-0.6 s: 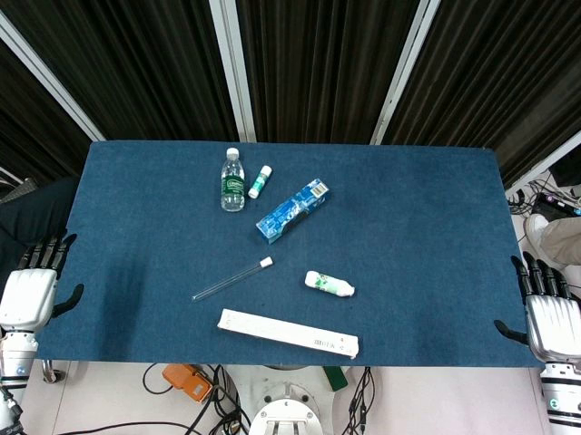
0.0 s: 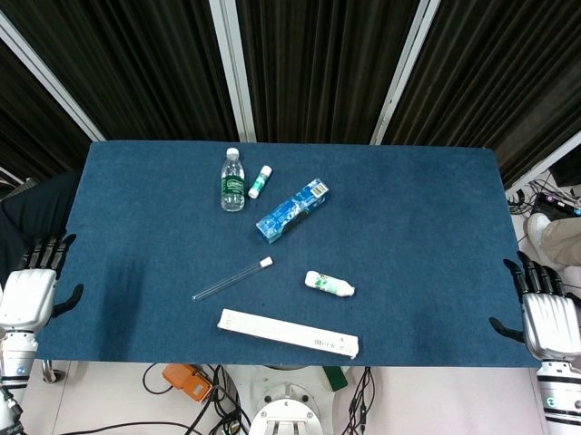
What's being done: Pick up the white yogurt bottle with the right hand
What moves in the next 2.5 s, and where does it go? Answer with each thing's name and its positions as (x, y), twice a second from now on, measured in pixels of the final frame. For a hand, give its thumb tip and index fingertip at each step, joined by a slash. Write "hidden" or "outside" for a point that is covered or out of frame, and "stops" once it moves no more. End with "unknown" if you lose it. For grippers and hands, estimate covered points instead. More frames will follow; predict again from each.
white yogurt bottle: (329, 284) (329, 284) (329, 284) (329, 284) (324, 281) (333, 251)
right robot hand: (491, 319)/(505, 260) (432, 309)/(428, 264) (361, 303)/(353, 264) (330, 299)/(322, 265) (319, 291)/(315, 266) (322, 257)/(327, 237)

